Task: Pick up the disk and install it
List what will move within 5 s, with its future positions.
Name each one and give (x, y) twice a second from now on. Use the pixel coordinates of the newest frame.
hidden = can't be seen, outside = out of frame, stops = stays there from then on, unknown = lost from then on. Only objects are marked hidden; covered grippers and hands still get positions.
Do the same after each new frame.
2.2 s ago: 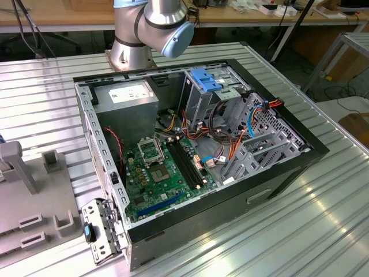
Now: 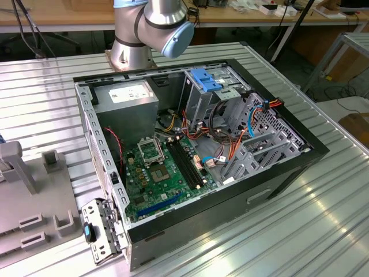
hard disk in blue caddy: (2, 160) (2, 160) (2, 160) (2, 160) (2, 160) (2, 159) (3, 158) (3, 157) (2, 155) (2, 152) (1, 147)

